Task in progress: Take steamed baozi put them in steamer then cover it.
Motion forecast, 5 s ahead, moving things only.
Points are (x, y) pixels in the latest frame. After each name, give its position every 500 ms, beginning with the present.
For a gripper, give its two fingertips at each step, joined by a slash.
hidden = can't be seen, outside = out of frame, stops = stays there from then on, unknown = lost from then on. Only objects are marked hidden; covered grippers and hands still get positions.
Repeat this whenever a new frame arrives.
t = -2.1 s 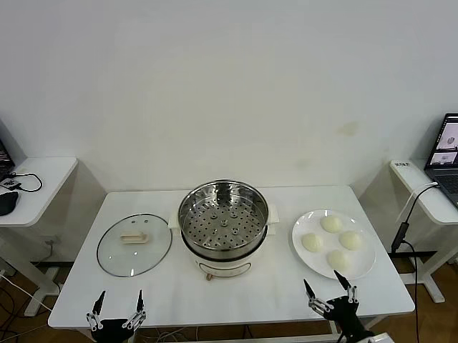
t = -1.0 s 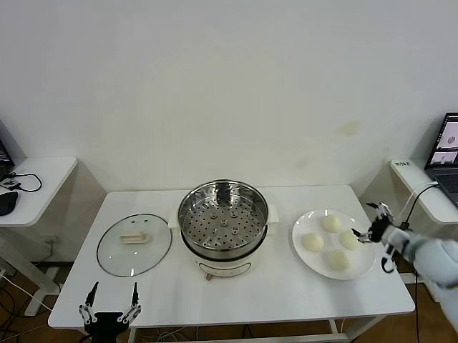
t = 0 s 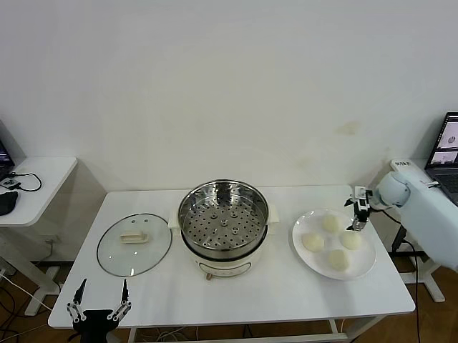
white baozi: (331, 223) (331, 223) (331, 223) (331, 222) (330, 212) (310, 182) (264, 166) (228, 183) (218, 193) (218, 196) (218, 199)
robot's left gripper: (88, 280)/(126, 280) (87, 280)/(125, 280) (87, 280)/(125, 280) (86, 280)/(125, 280) (88, 279)/(126, 279) (89, 276)/(127, 277) (85, 271)/(123, 271) (74, 270)/(113, 269) (70, 268)/(110, 267) (72, 266)/(112, 265) (73, 265)/(113, 264)
robot's right gripper: (345, 208)/(345, 230) (338, 211)/(338, 232) (335, 215)/(335, 234) (333, 217)/(334, 230) (334, 201)/(334, 215) (303, 162)/(306, 178) (248, 159)/(255, 175) (217, 182)/(229, 194) (209, 194)/(223, 202) (211, 195)/(227, 203) (211, 185)/(233, 198)

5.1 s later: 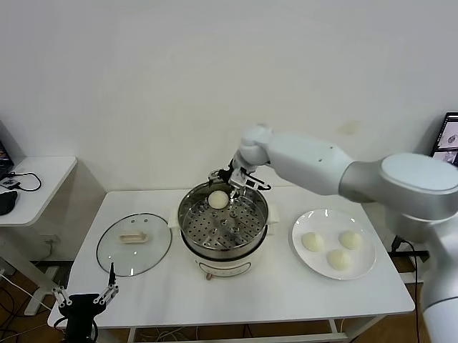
white baozi: (312, 242) (312, 242) (312, 242) (312, 242) (312, 242) (312, 242) (311, 240) (296, 211) (281, 182) (251, 189) (218, 205)
robot's left gripper: (74, 265)/(114, 264) (77, 259)/(117, 259) (75, 258)/(115, 259) (71, 261)/(111, 262) (70, 263)/(109, 264) (69, 264)/(109, 264) (68, 264)/(108, 264) (72, 259)/(111, 259) (72, 255)/(112, 256) (62, 254)/(103, 254) (59, 252)/(100, 251)
robot's right gripper: (213, 181)/(235, 196) (260, 168)/(275, 191) (313, 187)/(322, 212) (316, 213)/(323, 236) (314, 227)/(320, 250) (312, 231)/(317, 252) (313, 233)/(316, 249) (311, 205)/(315, 222) (280, 168)/(284, 187) (223, 179)/(225, 197) (203, 200)/(204, 218)

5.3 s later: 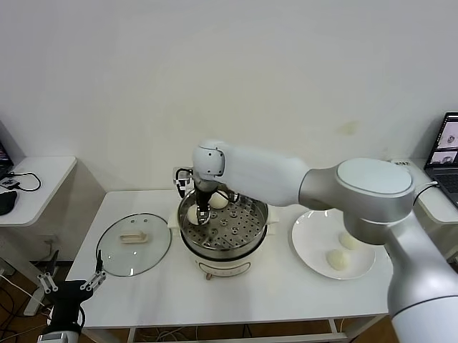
white baozi: (339, 259) (339, 259) (339, 259) (339, 259) (339, 259) (339, 259) (339, 259) (339, 255) (340, 247) (319, 210) (284, 180)
robot's left gripper: (60, 252)/(101, 251) (60, 251)/(101, 251) (64, 248)/(106, 248) (75, 252)/(115, 253) (79, 259)/(118, 260) (79, 262)/(117, 263) (76, 263)/(114, 264) (77, 264)/(115, 265) (76, 262)/(115, 262) (77, 257)/(116, 258) (72, 256)/(112, 257)
robot's right gripper: (200, 206)/(201, 224) (202, 202)/(203, 224) (232, 177)/(238, 201) (303, 188)/(313, 213) (338, 219)/(346, 244) (342, 241)/(350, 266) (337, 247)/(344, 271) (337, 251)/(342, 269) (339, 242)/(343, 259) (324, 197)/(329, 215) (276, 168)/(283, 187)

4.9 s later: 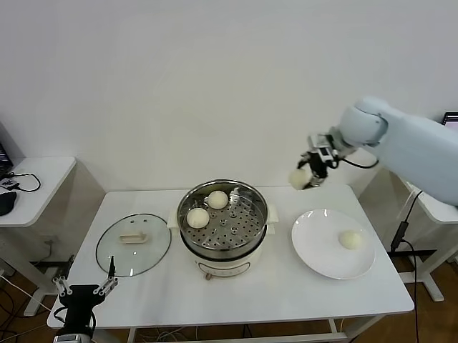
white baozi: (300, 179) (246, 191) (222, 220) (220, 233) (220, 238) stops
robot's left gripper: (75, 257)/(114, 257) (64, 257)/(104, 257) (60, 258)/(100, 257) (60, 258)/(100, 257) (61, 258)/(101, 256) (62, 255)/(103, 254) (67, 250)/(107, 250) (75, 246)/(114, 248) (75, 250)/(114, 251) (71, 251)/(111, 252) (70, 252)/(109, 253)
robot's right gripper: (293, 169)/(298, 187) (237, 185)/(248, 202) (213, 216)/(229, 228) (210, 230)/(230, 237) (210, 236)/(233, 243) (209, 222)/(236, 230) (240, 182)/(264, 198) (314, 187)/(328, 211) (349, 212)/(358, 237) (352, 223)/(358, 246) (349, 226)/(353, 248)

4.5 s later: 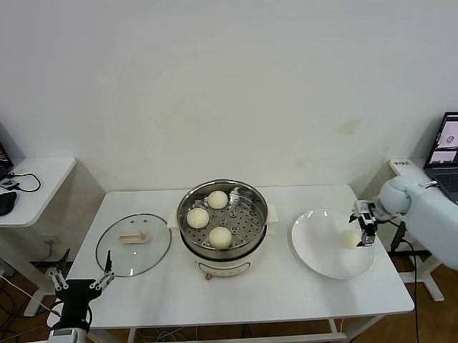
white baozi: (351, 239) (350, 238) (351, 237) (352, 218) (302, 181) (254, 187) (241, 205) (243, 215) stops
robot's left gripper: (71, 251)/(110, 252) (70, 252)/(109, 253) (70, 252)/(109, 253) (73, 248)/(113, 249) (77, 243)/(116, 245) (72, 243)/(112, 244) (72, 244)/(112, 245) (73, 244)/(112, 244) stops
robot's right gripper: (352, 223)/(357, 246) (349, 226)/(353, 248) (352, 229)/(354, 246) (352, 208)/(354, 226) (304, 163)/(307, 183) (247, 176)/(249, 196) (243, 197)/(243, 216) (245, 206)/(245, 225) (244, 196)/(244, 219) (245, 175)/(244, 201) (257, 157)/(243, 183)

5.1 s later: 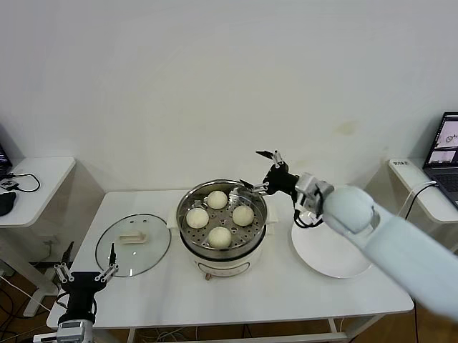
glass lid with cream handle: (134, 244) (134, 244) (134, 244) (134, 244) (134, 244) (131, 244) (129, 244) (125, 244) (115, 245) (114, 238) (145, 225)
robot's left gripper: (75, 243)/(114, 245) (78, 236)/(112, 245) (106, 237)/(118, 254) (129, 229)/(131, 246) (131, 220)/(131, 237) (130, 212)/(131, 230) (129, 218)/(129, 228) (125, 223)/(125, 225) (114, 222)/(114, 224) (106, 212)/(107, 214) (145, 194)/(146, 197)
robot's right gripper: (258, 151)/(241, 177) (333, 175)/(303, 185) (370, 240)/(339, 243) (383, 261)/(351, 260) (385, 270)/(353, 269) (385, 273)/(353, 272) (382, 273)/(350, 272) (379, 273)/(347, 273) (371, 268)/(340, 271) (363, 266)/(332, 269) (354, 267)/(324, 271)

